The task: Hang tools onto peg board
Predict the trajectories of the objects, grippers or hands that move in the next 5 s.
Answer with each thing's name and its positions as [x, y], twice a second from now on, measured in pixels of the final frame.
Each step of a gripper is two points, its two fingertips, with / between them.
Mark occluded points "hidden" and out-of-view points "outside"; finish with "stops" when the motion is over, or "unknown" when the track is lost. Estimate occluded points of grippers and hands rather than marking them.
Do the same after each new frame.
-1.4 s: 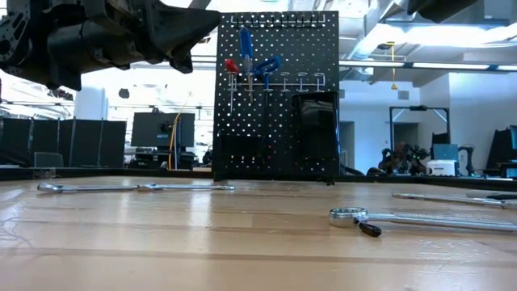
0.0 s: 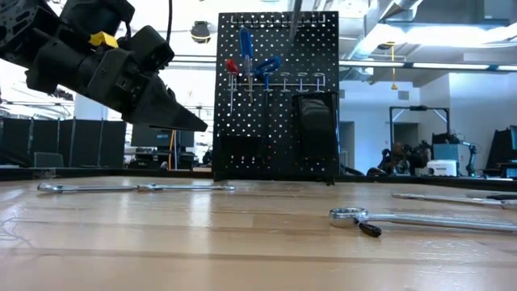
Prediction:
black-handled scissors: [297, 3] [296, 10] [294, 18] [292, 28] [290, 51] [288, 74] stops
robot's left gripper: [205, 128]/[203, 127] [204, 129]/[203, 128] [203, 131]/[202, 130] [204, 129]/[203, 128] [203, 131]/[202, 130] [203, 131]/[202, 130] [203, 132]/[201, 131] [201, 131]/[200, 130] [203, 130]/[203, 131] [203, 130]/[203, 131] [182, 163]/[182, 162]
robot's right gripper: outside outside/[282, 0] outside [285, 5]/[286, 6] [272, 36]/[273, 37] [273, 32]/[278, 34] outside [345, 20]/[337, 34] [317, 27]/[305, 44] [258, 83]/[256, 92] [254, 76]/[253, 85]

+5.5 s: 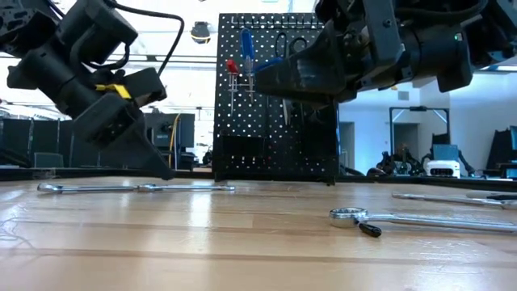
silver combination wrench: [92, 188] [92, 188] [107, 187] [121, 186] [127, 185] stops
silver combination wrench: [187, 188] [187, 188] [192, 188] [197, 188] [200, 188] [201, 188] [275, 188] [359, 188] [379, 188] [379, 188] [368, 188]
robot's left gripper: [171, 176]/[169, 177] [165, 183]/[163, 184] [177, 211]/[177, 212] [195, 137]/[195, 137] [172, 152]/[171, 151] [173, 186]/[172, 187] [161, 207]/[160, 209] [172, 193]/[172, 194] [184, 179]/[186, 183] [185, 184]/[186, 188] [190, 183]/[191, 187]
robot's right gripper: [254, 83]/[253, 91] [254, 83]/[253, 91] [255, 86]/[254, 94] [258, 92]/[256, 100] [255, 87]/[255, 95] [255, 88]/[254, 96] [257, 85]/[256, 94] [281, 87]/[281, 96] [364, 174]/[371, 171] [376, 199]/[382, 197] [373, 191]/[375, 191]

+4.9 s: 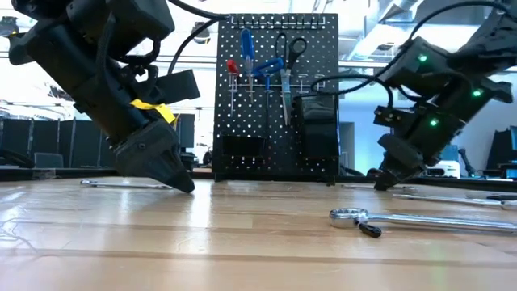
silver combination wrench: [127, 185] [127, 185] [127, 185] [127, 185] [127, 185] [128, 181] [126, 182] [124, 183] [124, 184] [136, 184] [163, 183]
silver combination wrench: [378, 188] [326, 189] [313, 192] stops
robot's left gripper: [190, 184]/[191, 187] [195, 180]/[196, 183] [169, 171]/[169, 175] [106, 157]/[96, 163] [96, 180]/[82, 187] [80, 189]/[75, 191] [104, 175]/[102, 176] [126, 164]/[126, 164] [107, 175]/[116, 174] [111, 197]/[113, 201] [133, 188]/[133, 188]
robot's right gripper: [379, 200]/[381, 199] [346, 131]/[346, 131] [333, 126]/[334, 129] [323, 165]/[323, 165] [320, 160]/[320, 161] [320, 159]/[320, 160] [314, 145]/[314, 147] [302, 120]/[301, 124] [302, 120]/[301, 124] [303, 121]/[302, 125] [306, 124]/[305, 128]

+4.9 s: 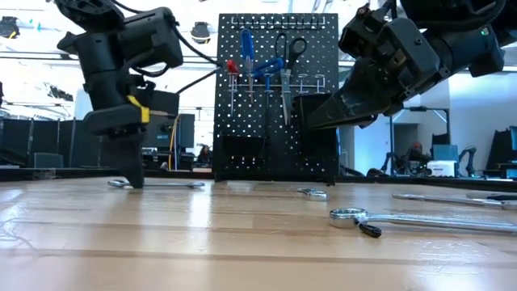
silver combination wrench: [156, 185] [189, 176] [192, 176] [185, 181] [181, 185] [176, 187] [172, 190] [170, 190] [168, 191] [168, 191] [179, 184]
robot's left gripper: [133, 188]/[133, 188] [167, 170]/[167, 170] [172, 166]/[172, 166] [164, 177]/[164, 177] [163, 178]/[162, 178] [155, 182]/[154, 183] [142, 189]/[136, 189] [132, 180]/[125, 176] [119, 210]/[109, 215] [117, 210]/[117, 210] [153, 179]/[153, 179]
robot's right gripper: [305, 124]/[304, 128] [307, 123]/[305, 127] [295, 141]/[293, 145] [291, 134]/[289, 137] stops

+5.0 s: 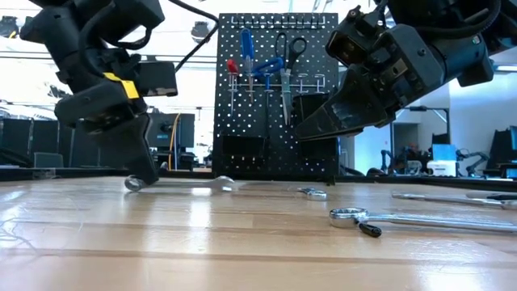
silver combination wrench: [179, 184] [179, 186] [179, 189] [179, 190] [180, 187] [186, 160] [197, 96] [209, 33] [213, 16] [216, 10] [218, 4]
robot's left gripper: [153, 179]/[153, 179] [147, 189]/[147, 189] [141, 179]/[133, 182] [135, 173]/[124, 176] [125, 200]/[118, 202] [137, 188]/[137, 188] [164, 155]/[164, 155] [201, 61]/[201, 61] [194, 5]/[194, 5] [197, 9]/[197, 9] [192, 104]/[188, 103]
robot's right gripper: [292, 137]/[291, 140] [292, 136]/[290, 139] [292, 137]/[290, 140] [292, 137]/[290, 140] [292, 137]/[290, 140] [292, 137]/[290, 140] [275, 130]/[275, 135] [219, 53]/[221, 67] outside outside outside

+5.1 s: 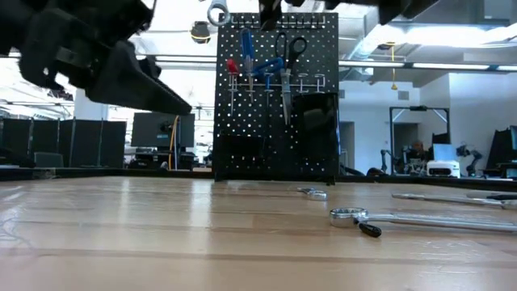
silver combination wrench: [219, 3] [225, 5] [229, 6] [229, 6] [229, 5] [231, 4] [239, 2] hidden [243, 6] [238, 10] [240, 26]
robot's left gripper: [190, 109]/[186, 109] [223, 47]/[216, 31] [245, 32]/[241, 16] [244, 19]/[244, 18] [246, 17]/[245, 12] [245, 12]/[245, 12] [257, 9]/[257, 9] [256, 4]/[256, 4] [245, 10]/[245, 10] [242, 20]/[242, 20] [243, 32]/[243, 32]
robot's right gripper: outside outside outside outside outside outside outside outside/[280, 3] outside/[280, 4] outside/[280, 3] outside

